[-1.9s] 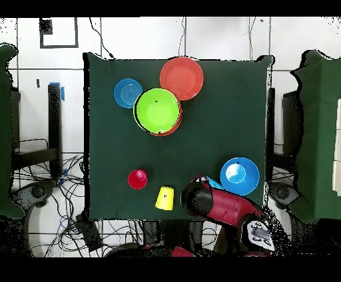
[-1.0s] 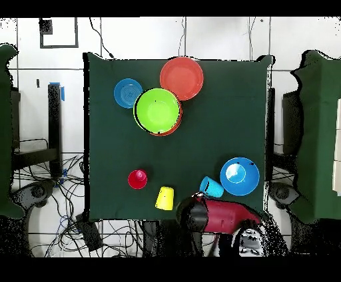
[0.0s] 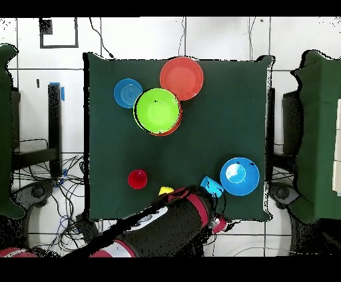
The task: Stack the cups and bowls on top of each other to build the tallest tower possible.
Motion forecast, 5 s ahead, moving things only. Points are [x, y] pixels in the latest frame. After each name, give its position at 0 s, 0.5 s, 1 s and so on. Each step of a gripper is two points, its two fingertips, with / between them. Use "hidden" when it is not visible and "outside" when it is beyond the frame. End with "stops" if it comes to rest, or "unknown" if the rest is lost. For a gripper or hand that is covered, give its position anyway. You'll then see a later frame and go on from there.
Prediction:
gripper: [229, 216]/[229, 216] [240, 221]/[240, 221] [239, 219]/[239, 219] [235, 214]/[240, 224] [234, 212]/[238, 222] [231, 211]/[235, 221] [227, 209]/[230, 219] [221, 205]/[224, 215] [215, 200]/[218, 210] [208, 197]/[211, 207] [206, 194]/[208, 204]

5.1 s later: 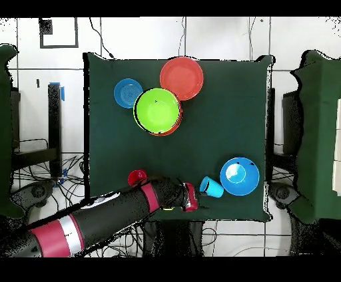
gripper: [207, 194]/[209, 204] [210, 191]/[212, 201] [210, 189]/[212, 198] [211, 191]/[214, 200] [210, 190]/[213, 200] [202, 185]/[206, 193] [203, 181]/[206, 190] [204, 178]/[208, 188] [204, 180]/[206, 190] [202, 180]/[203, 189] [202, 180]/[203, 190]

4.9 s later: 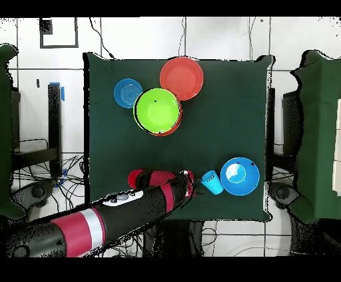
light blue cup: [212, 183] [212, 183] [213, 185] [215, 187] [215, 189] [216, 189] [217, 189] [216, 190] [213, 193] [209, 192] [201, 188]
gripper: [202, 180]/[203, 189] [204, 183]/[206, 192] [210, 186]/[212, 196] [213, 189]/[215, 198] [215, 189]/[216, 199] [218, 195]/[218, 195] [218, 195]/[218, 195] [218, 197]/[218, 197] [217, 201]/[217, 201] [209, 201]/[209, 201] [203, 196]/[203, 196]

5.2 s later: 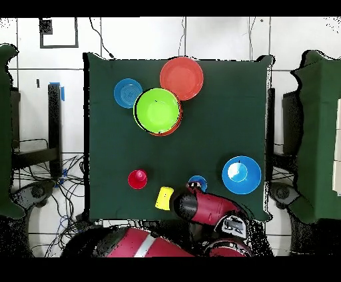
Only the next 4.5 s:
light blue cup: [197, 185] [196, 179] [192, 174] [188, 169] [182, 162] [179, 160] [175, 158] [173, 157] [169, 158] [164, 158]
gripper: [201, 193]/[201, 193] [200, 186]/[200, 186] [197, 181]/[197, 181] [192, 175]/[192, 175] [187, 168]/[187, 168] [183, 165]/[183, 165] [180, 166]/[180, 166] [178, 163]/[178, 163] [174, 168]/[174, 168] [168, 166]/[168, 166]

